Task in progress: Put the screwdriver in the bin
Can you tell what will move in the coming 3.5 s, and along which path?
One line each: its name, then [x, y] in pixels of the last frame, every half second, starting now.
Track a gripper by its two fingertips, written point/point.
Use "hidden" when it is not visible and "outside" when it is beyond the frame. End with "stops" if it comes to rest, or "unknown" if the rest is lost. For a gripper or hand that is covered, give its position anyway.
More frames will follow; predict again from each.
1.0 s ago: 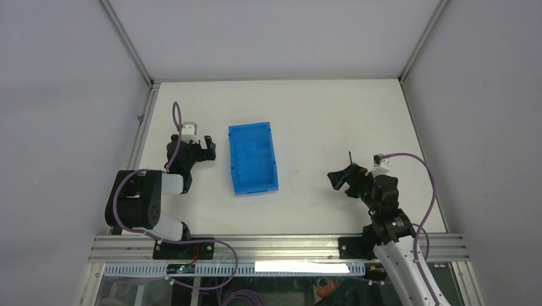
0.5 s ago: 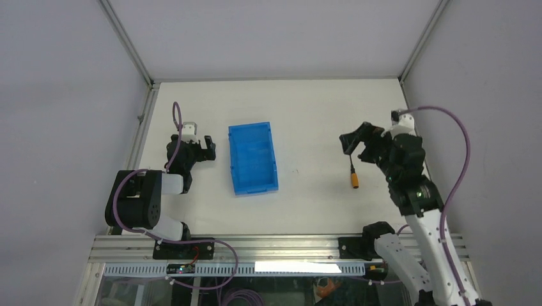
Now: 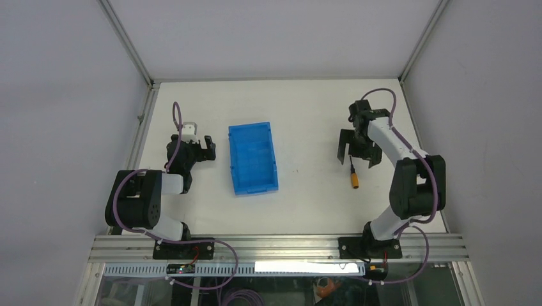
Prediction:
screwdriver with orange handle: [353, 170] [353, 170] [357, 142] [295, 141] [256, 155] [254, 162] stops
robot's right gripper: [344, 162]/[369, 165] [354, 175]/[355, 175] [356, 147]/[358, 147] [294, 144]/[296, 144] [254, 158]/[257, 157] [252, 168]/[261, 167] [242, 145]/[267, 140] [315, 151]/[339, 152]

